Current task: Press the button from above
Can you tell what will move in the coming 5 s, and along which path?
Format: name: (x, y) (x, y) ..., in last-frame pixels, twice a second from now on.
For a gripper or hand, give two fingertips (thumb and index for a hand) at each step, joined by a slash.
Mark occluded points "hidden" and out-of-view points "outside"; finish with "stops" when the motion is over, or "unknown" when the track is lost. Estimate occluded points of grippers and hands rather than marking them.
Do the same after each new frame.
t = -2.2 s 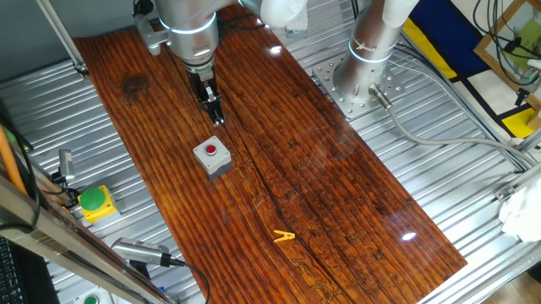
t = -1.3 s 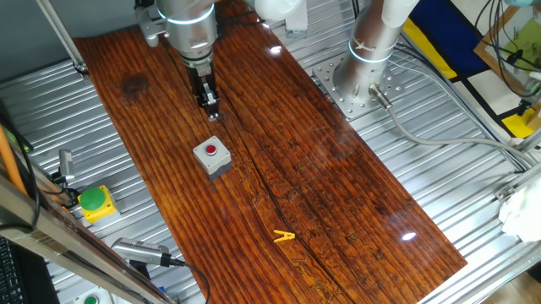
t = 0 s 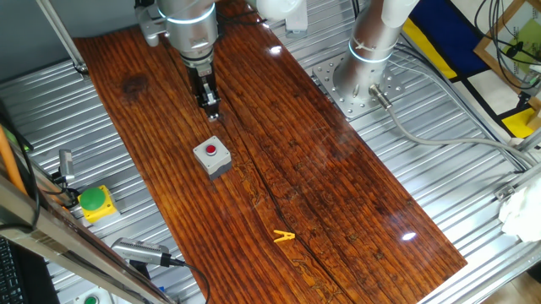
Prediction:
robot gripper: (211, 120)/(217, 117) (212, 121)/(218, 119) (213, 123)/(218, 120) (214, 124)/(220, 122) (216, 127)/(223, 124) (218, 130)/(224, 127) (219, 131)/(225, 128) (216, 127)/(223, 125) (213, 124)/(220, 122) (210, 124)/(217, 121) (209, 125)/(215, 122)

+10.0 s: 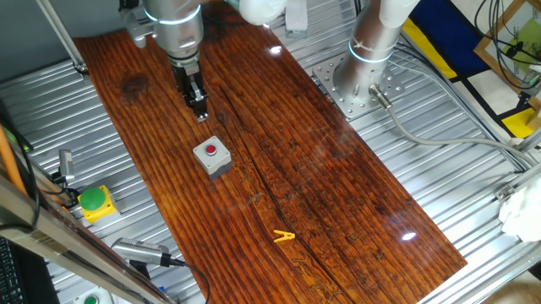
robot gripper: (200, 121)/(206, 118) (199, 122)/(205, 119) (200, 122)/(205, 119) (200, 122)/(205, 119) (199, 122)/(205, 120) (197, 124)/(204, 122) (189, 126)/(195, 123) (182, 132)/(189, 130) (185, 136)/(191, 133) (189, 137)/(195, 135) (190, 138)/(196, 136)

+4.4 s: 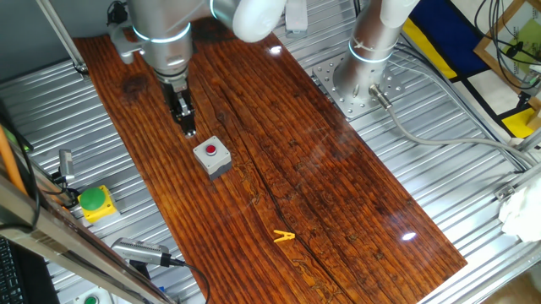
robot gripper: (188, 137)/(194, 134) (190, 138)/(196, 135) (191, 139)/(197, 137) (193, 140)/(199, 138) (191, 138)/(197, 135) (193, 132)/(199, 129) (195, 127)/(201, 125) stops

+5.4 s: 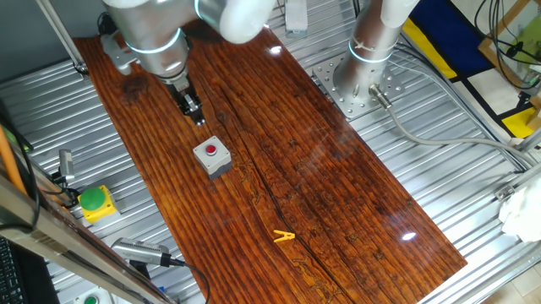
wooden picture frame: (522, 45) (524, 19) hidden hidden hidden hidden hidden (536, 19) (520, 17) (503, 19) (493, 20)
small wooden block: (536, 118) (536, 118) (536, 118) (536, 118) (533, 111) (517, 78) (441, 36) stops
human hand: outside outside outside (535, 112)/(524, 112) (529, 116)/(519, 112) (522, 79)/(510, 74) (449, 37)/(432, 31) (464, 18)/(450, 16) outside outside outside

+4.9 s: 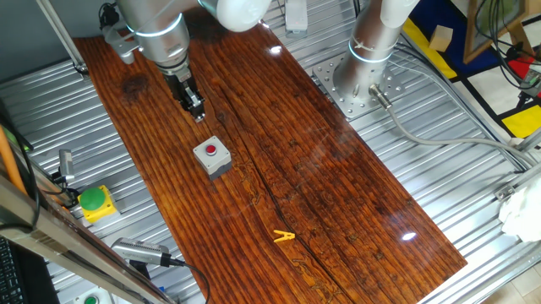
wooden picture frame: (495, 20) (484, 19) (484, 19) (484, 19) (484, 19) (484, 19) (484, 19) (484, 19) (486, 20) stops
robot gripper: (198, 121)/(204, 118) (198, 123)/(204, 121) (203, 133)/(209, 131) (206, 140)/(212, 138) (204, 142)/(210, 139) (203, 144)/(209, 142) (204, 145)/(210, 142) (205, 146)/(211, 144) stops

